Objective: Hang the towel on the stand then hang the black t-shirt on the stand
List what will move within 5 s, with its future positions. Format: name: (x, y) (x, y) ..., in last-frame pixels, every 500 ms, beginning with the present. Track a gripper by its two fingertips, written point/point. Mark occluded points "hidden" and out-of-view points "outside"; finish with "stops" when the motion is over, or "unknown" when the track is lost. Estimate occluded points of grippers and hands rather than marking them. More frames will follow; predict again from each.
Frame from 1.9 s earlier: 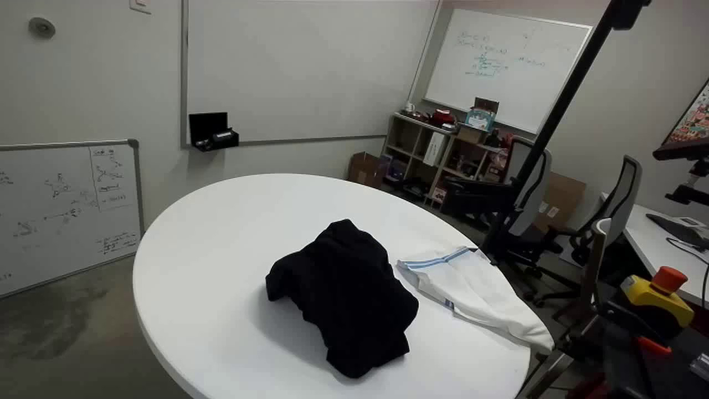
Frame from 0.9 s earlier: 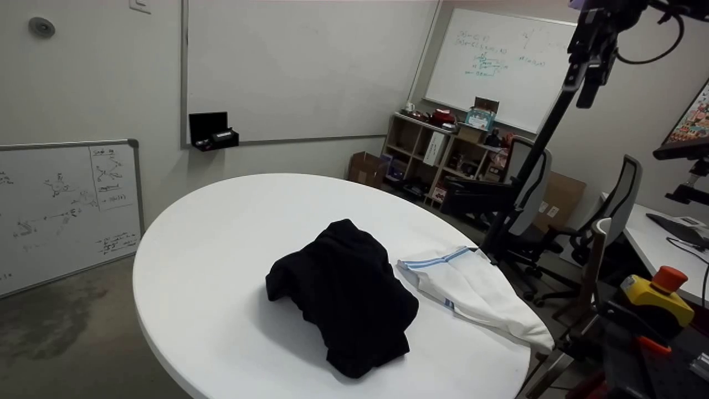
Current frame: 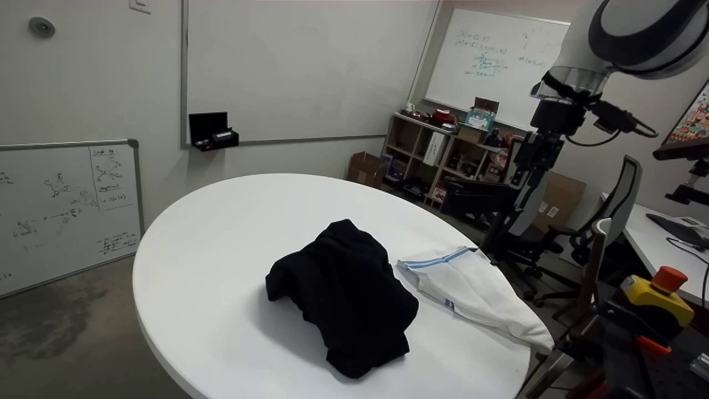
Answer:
gripper: (531, 187)/(515, 189) (518, 210)/(502, 216) (503, 227)/(488, 237) (491, 243)/(480, 259) (493, 239)/(481, 254) (495, 231)/(481, 243) (485, 240)/(472, 255) (468, 253)/(458, 273) (456, 268)/(447, 292) (447, 278)/(439, 297) (443, 288)/(441, 293)

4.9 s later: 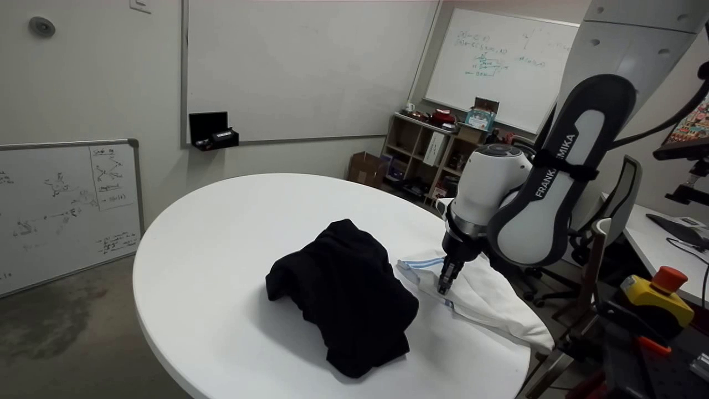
white towel with blue stripes: (474, 294) (475, 294) (477, 294) (483, 290) (487, 274) (476, 241) (484, 226) (491, 212) (485, 208) (477, 214) (474, 232)
gripper: (443, 287)/(440, 294) (445, 288)/(445, 288) (460, 271)/(459, 271) (485, 255)/(485, 255) (493, 217)/(493, 217) (513, 155)/(513, 155) (543, 120)/(543, 120) (533, 85)/(533, 84) (504, 82)/(504, 82) (475, 105)/(475, 104) (466, 117)/(456, 114)

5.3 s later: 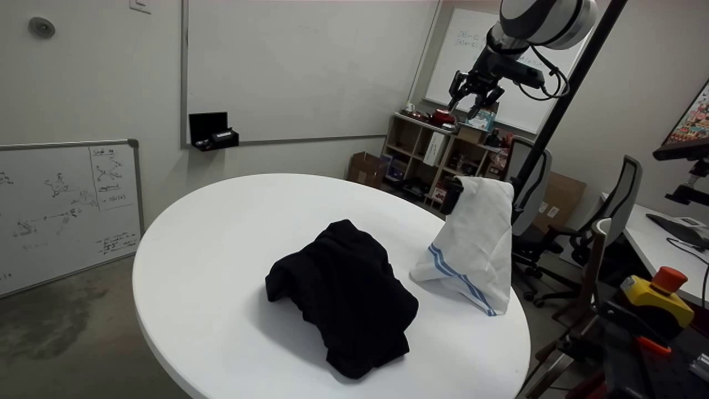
gripper: (468, 118)/(451, 113) (469, 118)/(445, 110) (470, 137)/(454, 132) (470, 173)/(467, 178) (480, 187)/(484, 196) (485, 209)/(483, 220) (446, 219)/(446, 239) (399, 214)/(398, 245) (364, 225)/(354, 260) (352, 246)/(342, 271) (347, 258)/(345, 263)

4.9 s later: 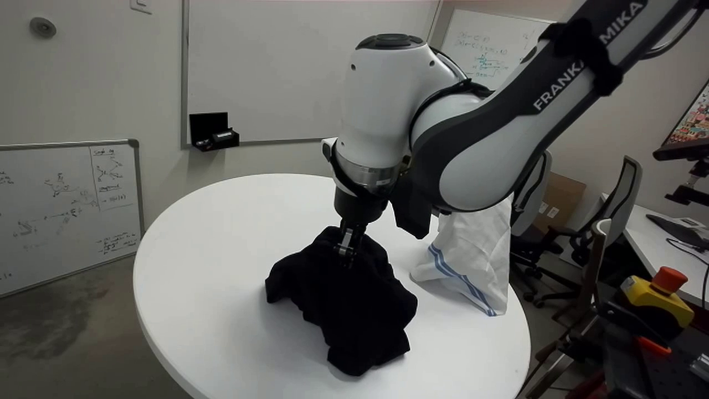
black t-shirt: (346, 296) (345, 292) (358, 268) (397, 232) (425, 192) (430, 155) (433, 127) (443, 122) (457, 111) (468, 110) (490, 129)
gripper: (348, 256)/(344, 266) (346, 252)/(345, 253) (366, 215)/(366, 216) (424, 165)/(424, 166) (458, 105)/(458, 106) (461, 73)/(461, 73) (457, 56)/(456, 56) (469, 57)/(468, 57) (482, 46)/(481, 47) (496, 52)/(495, 52) (515, 74)/(515, 74)

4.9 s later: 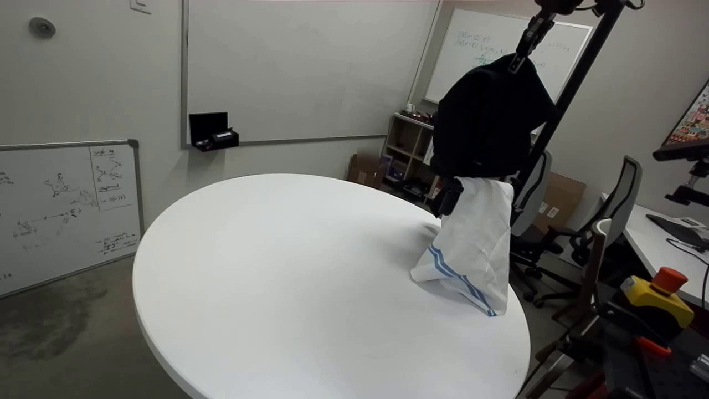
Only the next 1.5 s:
black t-shirt: (489, 126) (497, 148) (504, 171) (517, 196)
gripper: (513, 70)/(512, 71) (527, 96)/(527, 97) (544, 130)/(545, 131) (579, 174)/(581, 175)

